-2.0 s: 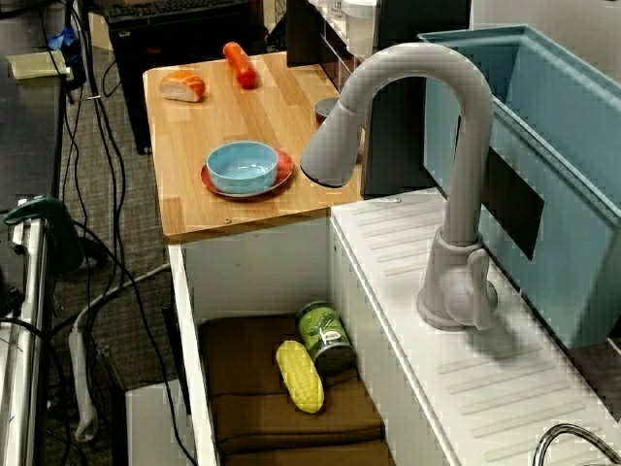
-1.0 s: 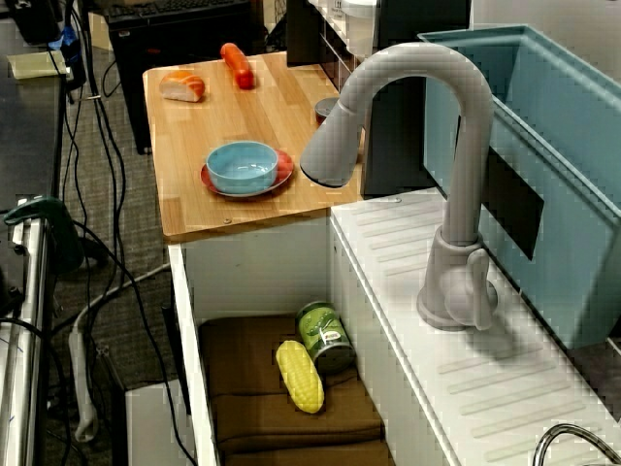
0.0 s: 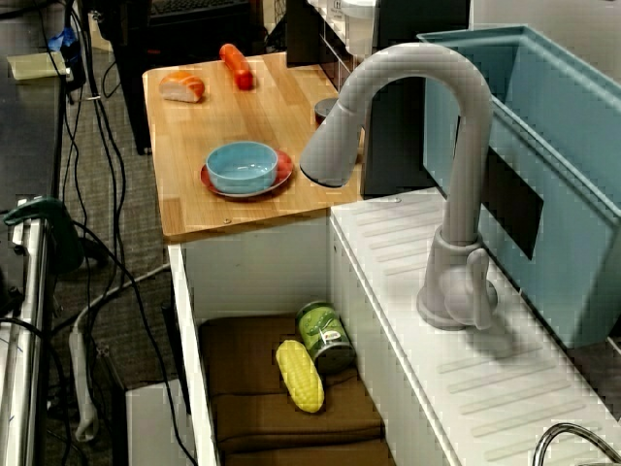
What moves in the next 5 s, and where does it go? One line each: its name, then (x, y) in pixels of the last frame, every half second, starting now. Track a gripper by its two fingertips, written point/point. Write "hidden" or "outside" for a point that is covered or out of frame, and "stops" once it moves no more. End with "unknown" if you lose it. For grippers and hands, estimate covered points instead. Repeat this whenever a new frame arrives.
black robot gripper: (115, 43)/(134, 23) (124, 51)/(143, 30) (129, 62)/(148, 39) (144, 58)/(158, 34) (150, 58)/(165, 35) (164, 64)/(179, 41) (181, 73)/(192, 49) (178, 89)/(187, 64) (178, 95)/(187, 71) stops

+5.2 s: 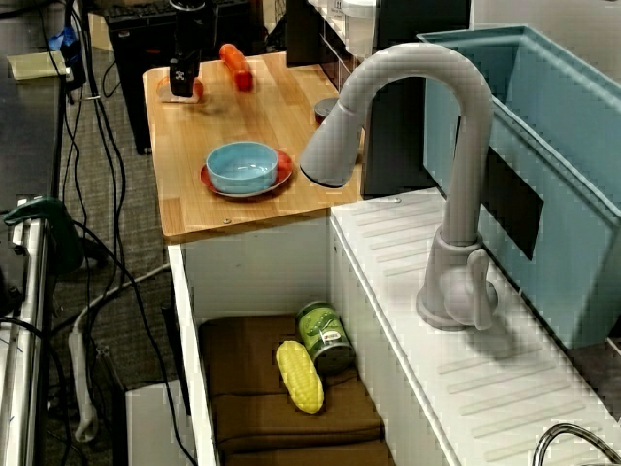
salmon sushi toy: (180, 88) (179, 90) (178, 92) (185, 86) (196, 73) (201, 55) (199, 44) (191, 49) (205, 70) (222, 91) (235, 107)
black robot gripper: (181, 95)/(188, 76) (180, 93)/(187, 76) (180, 94)/(187, 77) (186, 87)/(193, 71) (195, 73)/(203, 57) (199, 54)/(206, 39) (195, 44)/(203, 29) (186, 50)/(196, 34) (201, 76)/(211, 57) (219, 98)/(229, 77) (233, 114)/(244, 94)

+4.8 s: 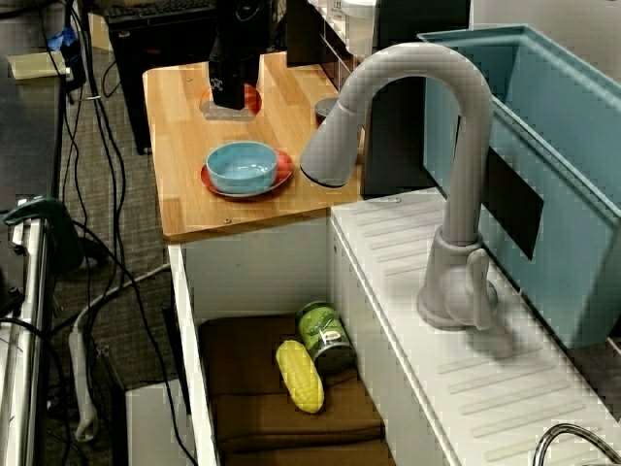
salmon sushi toy: (231, 101) (239, 114) (239, 116) (243, 125) (245, 140) (244, 160) stops
black robot gripper: (229, 108)/(239, 87) (238, 121)/(249, 101) (239, 123)/(250, 103) (243, 131)/(253, 111) (245, 138)/(258, 116) (244, 139)/(261, 112) (227, 137)/(240, 110) (207, 139)/(213, 112) (195, 155)/(191, 127) (215, 197)/(199, 168) (225, 219)/(207, 190)

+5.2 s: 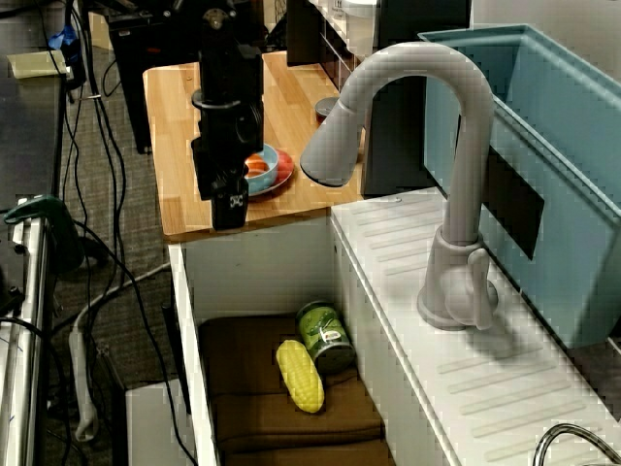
salmon sushi toy: (244, 164) (244, 164) (244, 164) (244, 164) (244, 164) (242, 163) (241, 159) (238, 153) stops
light blue bowl: (243, 167) (243, 167) (243, 167) (243, 167) (243, 167) (241, 166) (241, 162) (237, 154) stops
red plate: (247, 172) (247, 172) (247, 172) (247, 172) (247, 172) (247, 171) (245, 167) (242, 161) stops
black robot gripper: (229, 228)/(211, 198) (250, 239)/(232, 209) (261, 241)/(245, 214) (257, 231)/(246, 214) (253, 221)/(246, 214) (246, 209)/(241, 204) (246, 190)/(241, 185) (244, 173)/(239, 168) (241, 163)/(236, 158) (245, 162)/(239, 157) (246, 170)/(240, 165)

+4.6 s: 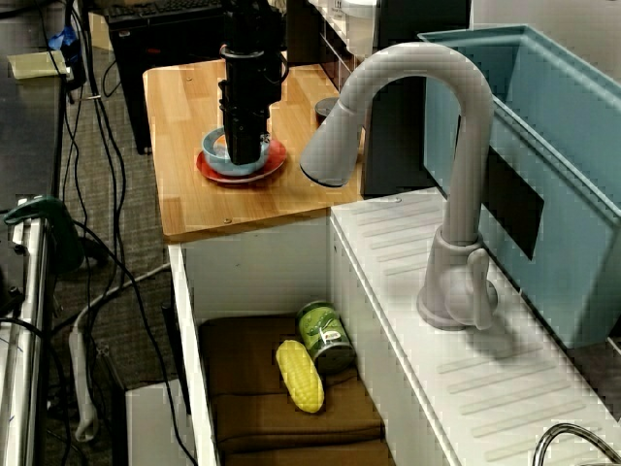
salmon sushi toy: (238, 149) (238, 149) (238, 149) (236, 147) (232, 141) (227, 135) (223, 131) (219, 126) (214, 121) (210, 115) (207, 110)
light blue bowl: (236, 151) (236, 151) (237, 150) (235, 149) (231, 144) (226, 137) (223, 133) (218, 128) (213, 123) (210, 117) (206, 112)
red plate: (242, 159) (242, 159) (242, 159) (240, 158) (238, 154) (234, 150) (230, 146) (227, 141) (224, 135) (220, 128) (217, 123)
black robot gripper: (245, 163)/(240, 158) (246, 172)/(241, 167) (247, 181)/(242, 176) (249, 181)/(243, 176) (244, 171)/(239, 166) (240, 160)/(234, 156) (237, 157)/(231, 153) (236, 150)/(230, 146) (236, 141)/(230, 137) (236, 134)/(230, 130) (236, 127)/(231, 123)

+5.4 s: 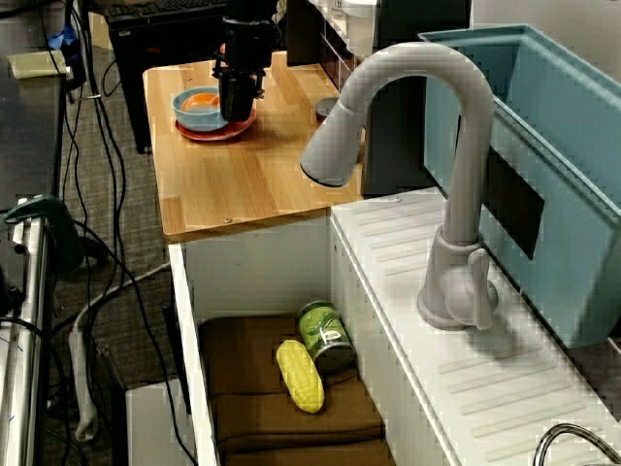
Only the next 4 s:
black robot gripper: (238, 121)/(232, 117) (243, 134)/(229, 128) (254, 136)/(229, 125) (256, 123)/(229, 111) (250, 104)/(233, 99) (248, 102)/(241, 103) (255, 113)/(248, 113) (261, 116)/(254, 116) (273, 119)/(266, 119)

